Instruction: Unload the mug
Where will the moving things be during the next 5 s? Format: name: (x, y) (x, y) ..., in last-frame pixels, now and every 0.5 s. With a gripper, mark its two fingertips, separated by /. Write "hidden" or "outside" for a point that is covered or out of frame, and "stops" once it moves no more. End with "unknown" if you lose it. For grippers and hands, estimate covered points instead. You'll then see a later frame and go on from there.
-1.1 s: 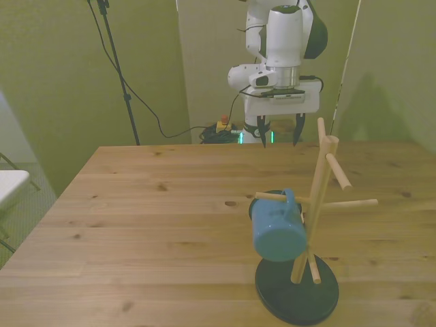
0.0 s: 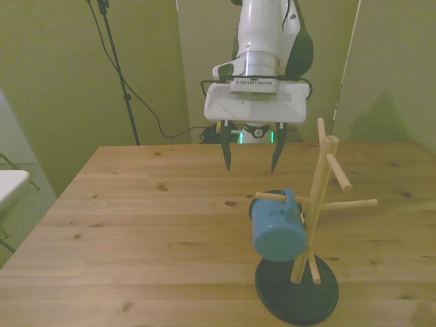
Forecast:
blue mug: (278, 225) (278, 225) (278, 225) (278, 224) (278, 223) (278, 220) (267, 204) (238, 194) (262, 171) (281, 180) (278, 193)
gripper: (232, 167)/(272, 169) (229, 187)/(272, 190) (225, 220)/(271, 225) (223, 227)/(271, 233) (242, 228)/(272, 231) (251, 223)/(262, 224) (248, 204)/(248, 204) (210, 198)/(210, 198) (248, 169)/(248, 169) (266, 184)/(266, 184) (263, 196)/(263, 196)

